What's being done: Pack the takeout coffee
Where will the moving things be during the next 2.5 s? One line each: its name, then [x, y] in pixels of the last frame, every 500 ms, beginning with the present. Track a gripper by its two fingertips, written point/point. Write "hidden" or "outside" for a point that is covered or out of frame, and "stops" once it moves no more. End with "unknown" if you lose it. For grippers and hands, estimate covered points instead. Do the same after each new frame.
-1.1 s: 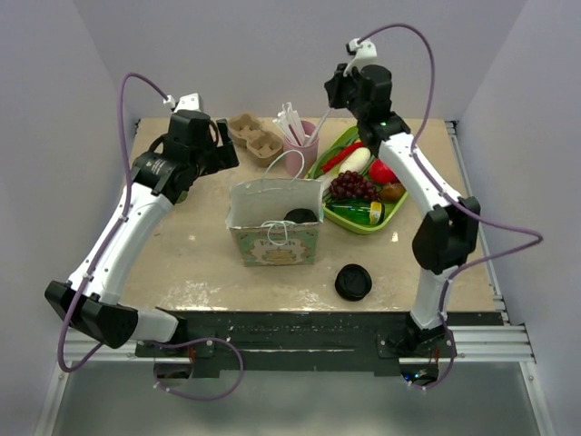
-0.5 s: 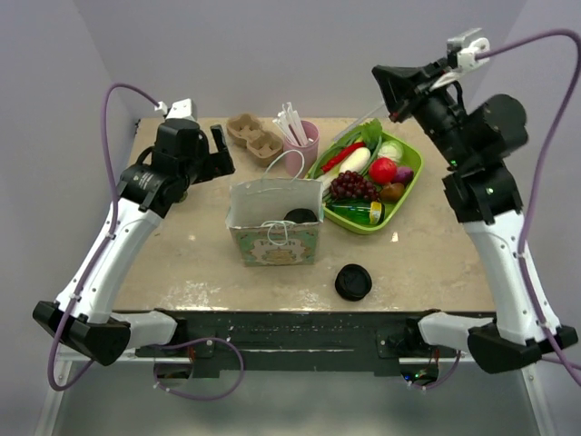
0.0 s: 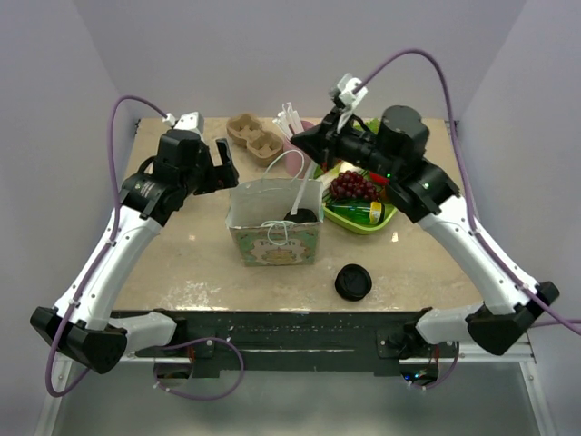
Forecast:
white wrapped straw: [303, 184] [302, 196] [300, 209] [290, 219] [261, 223] [260, 223]
robot's right gripper: [293, 137]/[293, 137] [287, 162]/[287, 162] [282, 181]/[283, 181] [271, 194]/[280, 180] [271, 194]/[291, 170] [281, 191]/[308, 170]

